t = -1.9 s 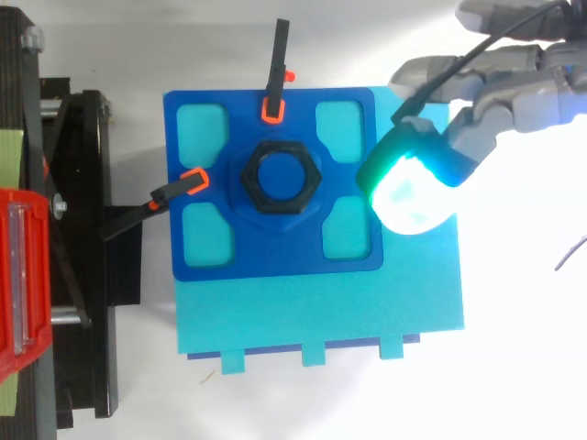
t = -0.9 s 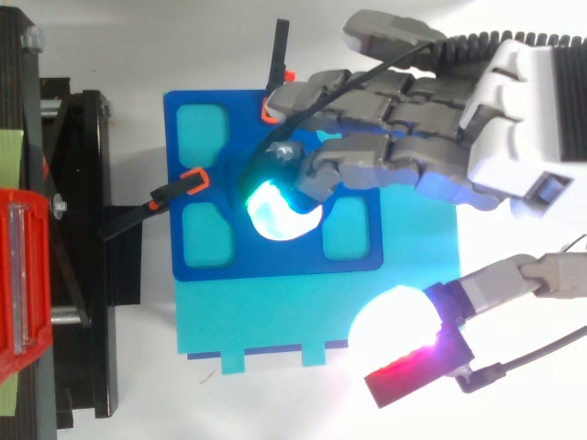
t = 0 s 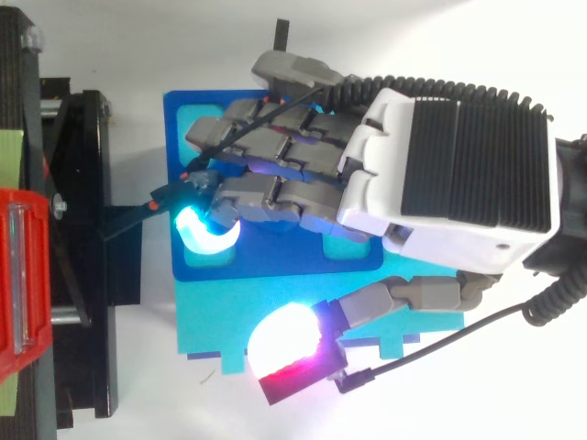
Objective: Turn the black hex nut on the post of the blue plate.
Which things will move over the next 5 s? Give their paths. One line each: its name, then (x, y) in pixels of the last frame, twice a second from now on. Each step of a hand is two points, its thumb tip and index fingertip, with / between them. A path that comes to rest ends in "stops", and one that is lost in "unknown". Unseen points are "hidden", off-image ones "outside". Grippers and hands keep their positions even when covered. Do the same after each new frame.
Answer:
five-fingered robot hand: (272, 348)/(202, 235) (280, 343)/(211, 231) (292, 332)/(227, 225) (296, 316)/(230, 213) (304, 278)/(230, 189) (314, 226)/(237, 139) (306, 210)/(229, 119) (261, 258)/(190, 157) (258, 320)/(191, 216) (269, 334)/(210, 236) (276, 328)/(228, 235)

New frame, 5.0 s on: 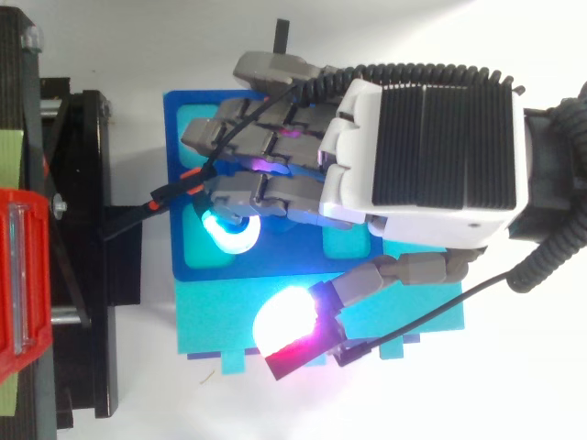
five-fingered robot hand: (276, 328)/(228, 235) (285, 299)/(233, 214) (300, 258)/(234, 188) (318, 208)/(255, 137) (314, 185)/(251, 112) (283, 246)/(228, 157) (265, 295)/(217, 196) (272, 288)/(226, 191) (267, 276)/(221, 181) (247, 279)/(199, 183) (254, 282)/(208, 189)

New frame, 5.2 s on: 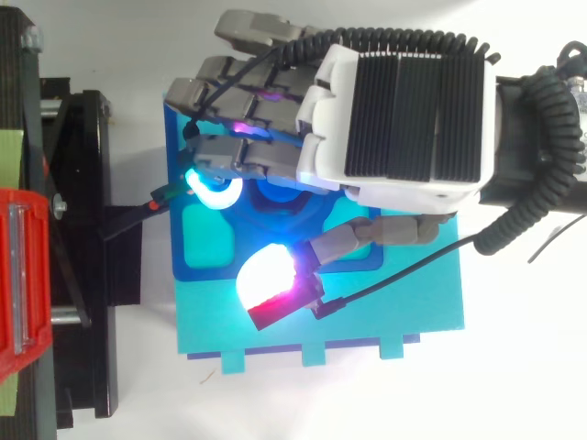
five-fingered robot hand: (258, 283)/(213, 192) (265, 257)/(216, 168) (268, 234)/(215, 148) (265, 244)/(209, 156) (261, 282)/(207, 190) (268, 301)/(222, 210) (275, 293)/(225, 211) (281, 278)/(225, 203) (285, 257)/(223, 180) (297, 225)/(236, 144) (304, 203)/(248, 125)

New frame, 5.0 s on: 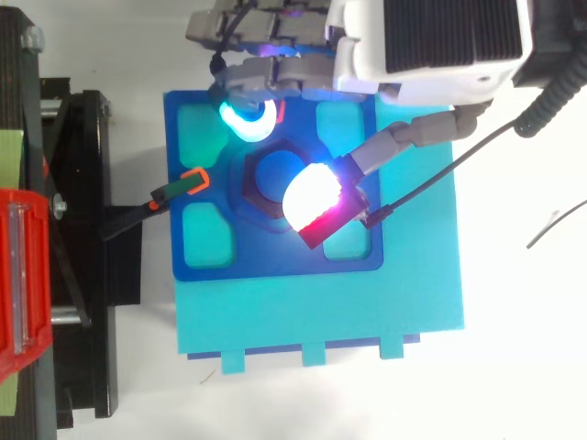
five-fingered robot hand: (304, 203)/(248, 125) (273, 232)/(219, 148) (271, 246)/(218, 162) (268, 261)/(217, 176) (268, 266)/(217, 182) (281, 232)/(225, 153) (293, 199)/(238, 123) (282, 216)/(224, 135) (264, 258)/(214, 172) (271, 254)/(219, 169) (287, 229)/(230, 148)

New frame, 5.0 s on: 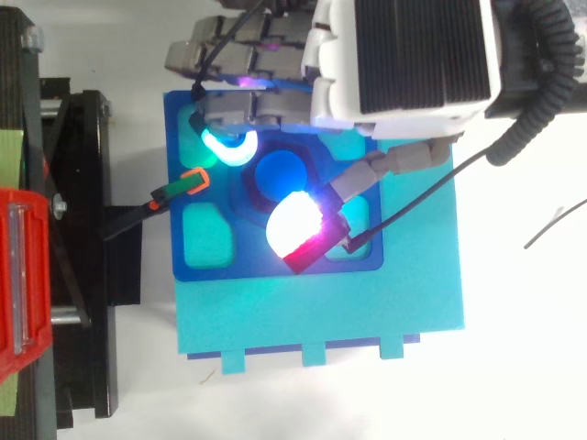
five-fingered robot hand: (287, 229)/(230, 148) (293, 203)/(235, 124) (259, 252)/(202, 159) (258, 289)/(205, 195) (273, 269)/(221, 181) (285, 238)/(228, 157) (289, 233)/(222, 152) (288, 244)/(206, 161) (287, 254)/(190, 170) (294, 271)/(201, 185) (298, 267)/(212, 181)

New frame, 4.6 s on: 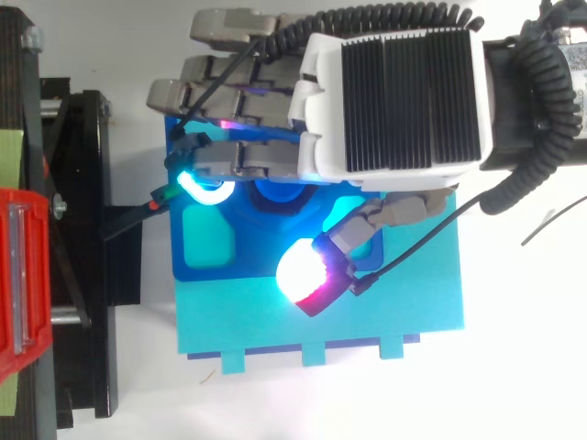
five-fingered robot hand: (295, 274)/(205, 189) (299, 265)/(214, 179) (303, 255)/(223, 167) (312, 236)/(228, 151) (309, 241)/(220, 155) (304, 255)/(205, 168) (303, 256)/(208, 173) (302, 257)/(211, 178) (303, 257)/(218, 180) (303, 250)/(218, 179) (302, 240)/(218, 178)

